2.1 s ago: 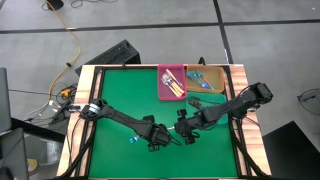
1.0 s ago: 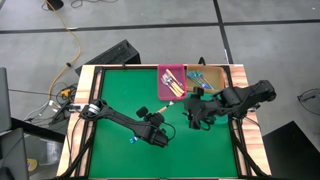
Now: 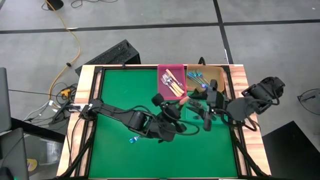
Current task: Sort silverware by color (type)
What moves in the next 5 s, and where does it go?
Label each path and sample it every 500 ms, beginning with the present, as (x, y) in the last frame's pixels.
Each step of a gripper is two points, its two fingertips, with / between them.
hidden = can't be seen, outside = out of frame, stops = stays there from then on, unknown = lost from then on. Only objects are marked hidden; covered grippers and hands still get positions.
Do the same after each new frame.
peach-handled fork: (187, 98) (192, 108) (197, 118) (194, 124) (162, 115) (134, 104) (129, 98) (140, 100) (144, 101) (145, 97) (150, 82)
robot's left gripper: (179, 101)/(180, 103) (184, 101)/(185, 103) (196, 118)/(196, 121) (193, 123)/(193, 126) (164, 117)/(164, 120) (130, 108)/(130, 111) (134, 108)/(134, 110) (145, 111)/(145, 113) (149, 112)/(149, 115) (150, 111)/(150, 113) (140, 101)/(141, 108)
robot's right gripper: (186, 106)/(188, 96) (196, 121)/(197, 109) (201, 122)/(202, 109) (199, 128)/(199, 115) (194, 127)/(194, 114) (183, 124)/(183, 112) (157, 112)/(157, 102) (143, 115)/(143, 106) (144, 111)/(144, 103) (144, 109)/(144, 106) (145, 94)/(145, 91)

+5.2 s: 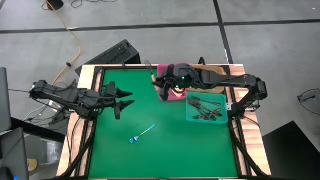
peach-handled fork: (152, 75) (165, 68) (166, 75) (169, 76) (169, 80) stops
robot's left gripper: (134, 95)/(135, 101) (131, 90)/(133, 96) (129, 83)/(132, 88) (131, 83)/(133, 87) (131, 83)/(133, 88) (131, 83)/(133, 88) (131, 83)/(133, 87) (130, 80)/(133, 85) (129, 84)/(132, 89) (126, 93)/(129, 97) (130, 110)/(133, 115)
robot's right gripper: (150, 85)/(151, 82) (164, 77)/(166, 75) (169, 82)/(170, 80) (171, 84)/(173, 83) (173, 88)/(174, 87) (174, 88)/(176, 87) (175, 89)/(176, 88) (175, 88)/(177, 86) (173, 86)/(176, 84) (169, 76)/(172, 72) (170, 68)/(172, 64)

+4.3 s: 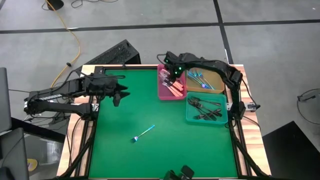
iridescent blue fork: (142, 134) (142, 134) (142, 134) (142, 134) (142, 134) (142, 134) (142, 134) (142, 134) (145, 135) (146, 134) (148, 123)
robot's left gripper: (128, 88)/(131, 92) (128, 101)/(131, 105) (131, 119)/(133, 123) (130, 132)/(132, 137) (124, 139)/(129, 141) (126, 139)/(131, 140) (128, 141)/(133, 141) (131, 142)/(135, 142) (134, 139)/(134, 139) (136, 136)/(136, 136) (137, 117)/(137, 117)
robot's right gripper: (170, 82)/(174, 79) (168, 69)/(171, 65) (172, 71)/(175, 67) (171, 77)/(174, 72) (169, 84)/(171, 79) (168, 89)/(170, 84) (168, 90)/(170, 85) (168, 90)/(170, 85) (168, 90)/(170, 85) (166, 93)/(167, 88) (157, 105)/(156, 98)

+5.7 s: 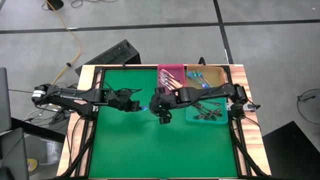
iridescent blue fork: (151, 107) (152, 106) (153, 106) (153, 107) (154, 107) (154, 107) (160, 95) (167, 80) (182, 63) (203, 49) (209, 59)
robot's left gripper: (141, 109)/(141, 109) (142, 107)/(142, 107) (142, 106)/(142, 106) (142, 107)/(142, 107) (145, 107)/(145, 107) (145, 107)/(145, 107) (144, 105)/(145, 105) (138, 92)/(140, 93) (125, 84)/(128, 84) (122, 81)/(125, 81) (120, 79)/(123, 79)
robot's right gripper: (155, 111)/(154, 105) (151, 111)/(151, 105) (151, 110)/(151, 104) (152, 110)/(151, 105) (153, 110)/(153, 105) (153, 106)/(153, 106) (156, 107)/(156, 106) (156, 94)/(157, 93) (171, 64)/(172, 64) (198, 46)/(198, 46) (205, 58)/(205, 58)

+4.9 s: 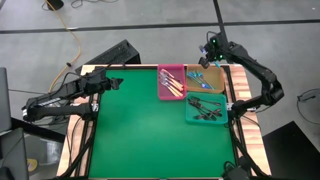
iridescent blue fork: (210, 57) (208, 67) (207, 76) (207, 81) (206, 82) (205, 82) (203, 82) (201, 82) stops
robot's right gripper: (205, 54)/(206, 54) (202, 67)/(203, 66) (205, 76)/(205, 76) (206, 74)/(206, 74) (208, 76)/(208, 76) (207, 77)/(208, 77) (206, 79)/(206, 79) (205, 80)/(206, 79) (202, 81)/(206, 79) (202, 74)/(206, 73) (195, 66)/(197, 64)

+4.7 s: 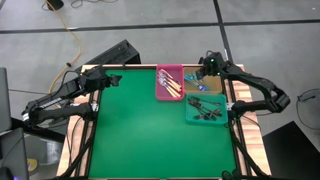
robot's left gripper: (118, 77)/(122, 76) (124, 72)/(126, 71) (114, 65)/(116, 67) (109, 71)/(111, 74) (108, 80)/(108, 83) (119, 88)/(119, 91) (121, 91)/(122, 94) (122, 93)/(123, 97) (125, 103)/(125, 106) stops
robot's right gripper: (199, 71)/(203, 69) (200, 64)/(202, 61) (223, 67)/(224, 63) (229, 76)/(229, 73) (219, 80)/(220, 77) (207, 88)/(208, 85) (202, 92)/(203, 88) stops

